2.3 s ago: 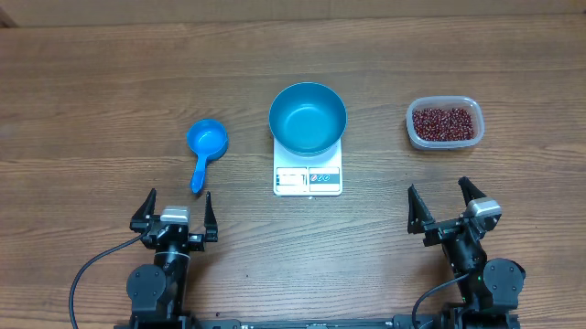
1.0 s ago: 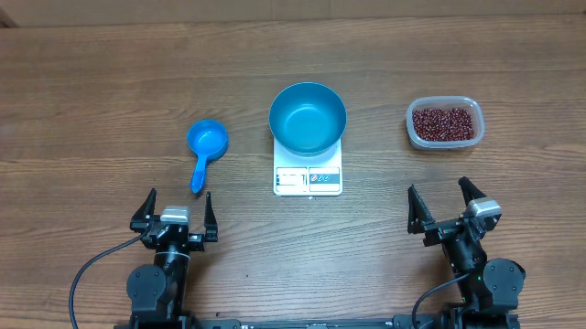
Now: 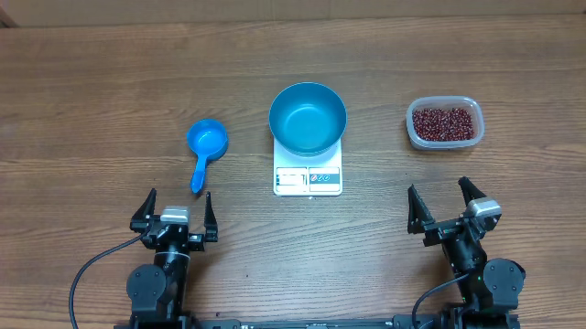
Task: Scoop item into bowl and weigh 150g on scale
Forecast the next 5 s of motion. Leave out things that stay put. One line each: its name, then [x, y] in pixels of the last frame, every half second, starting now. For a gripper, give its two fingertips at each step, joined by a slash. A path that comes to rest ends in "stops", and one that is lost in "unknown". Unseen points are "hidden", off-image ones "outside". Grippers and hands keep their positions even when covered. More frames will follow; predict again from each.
robot's left gripper: [157, 191]/[207, 194] [157, 191]/[207, 194] [157, 191]/[207, 194] [157, 191]/[207, 194] [152, 187]/[205, 189] [124, 177]/[187, 180] [123, 129]/[186, 139] [134, 97]/[190, 108] [160, 117]/[205, 124] [163, 132]/[205, 136] [168, 141]/[208, 144]

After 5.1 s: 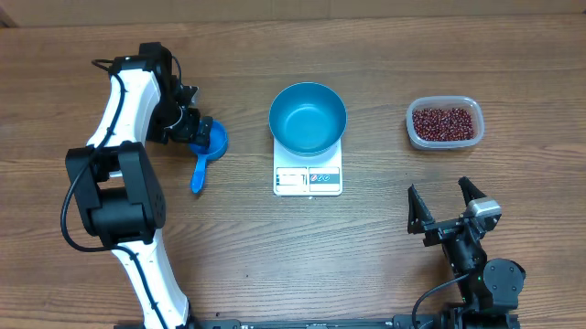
robot's left gripper: [169, 142]/[208, 146] [170, 138]/[208, 142] [170, 139]/[208, 142] [170, 139]/[209, 142] [170, 138]/[209, 142] [170, 137]/[209, 140] [170, 139]/[208, 142] [173, 148]/[210, 152] [179, 148]/[204, 150] [187, 147]/[196, 148] [192, 146]/[192, 146]

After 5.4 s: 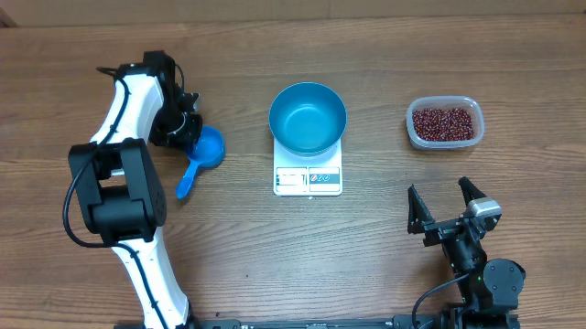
blue measuring scoop: [201, 154] [193, 118] [190, 102] [203, 102] [215, 102] [224, 102] [224, 102] [224, 102] [233, 96] [262, 88] [295, 80]
robot's left gripper: [190, 149]/[191, 149] [174, 106]/[174, 105] [173, 107]/[174, 107] [173, 108]/[174, 108] [189, 106]/[190, 106] [205, 107]/[205, 107] [205, 107]/[205, 107] [205, 107]/[205, 107] [216, 107]/[216, 107] [245, 101]/[246, 101] [283, 95]/[283, 95]
robot's right gripper: [412, 189]/[460, 179] [412, 189]/[460, 179] [412, 189]/[460, 179] [412, 189]/[460, 179] [412, 189]/[460, 179] [412, 189]/[460, 179] [411, 189]/[458, 177] [412, 193]/[454, 184] [408, 137]/[447, 133] [365, 100]/[369, 96] [329, 100]/[340, 109]

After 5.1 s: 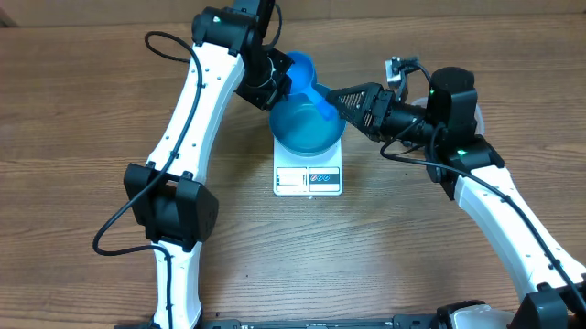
blue measuring scoop: [302, 79] [312, 80] [330, 84] stops
robot's left gripper: [286, 96]/[286, 95] [299, 99]/[299, 98] [316, 103]/[316, 102] [318, 103]/[318, 103] [320, 104]/[320, 103] [321, 105]/[321, 105] [321, 106]/[321, 106] stops
robot's right gripper: [330, 98]/[343, 109] [334, 93]/[348, 105] [336, 95]/[345, 103] [341, 98]/[343, 100] stops

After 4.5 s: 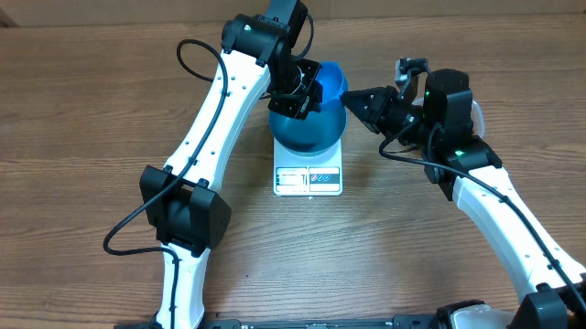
blue measuring scoop: [333, 87] [333, 87] [333, 87] [333, 87] [333, 87] [337, 85] [338, 85] [338, 85] [350, 94] [413, 100] [461, 99]
robot's left gripper: [319, 108]/[320, 107] [318, 110]/[320, 106] [312, 124]/[327, 92] [309, 129]/[330, 86] [307, 127]/[328, 84] [302, 123]/[326, 80] [254, 94]/[291, 56] [211, 87]/[258, 72] stops
robot's right gripper: [344, 98]/[344, 98] [344, 98]/[344, 98] [345, 99]/[345, 99] [345, 99]/[345, 99] [345, 99]/[345, 99] [347, 97]/[347, 97] [349, 96]/[349, 96] [349, 97]/[349, 97] [356, 110]/[356, 110] [409, 90]/[409, 90] [470, 105]/[470, 105]

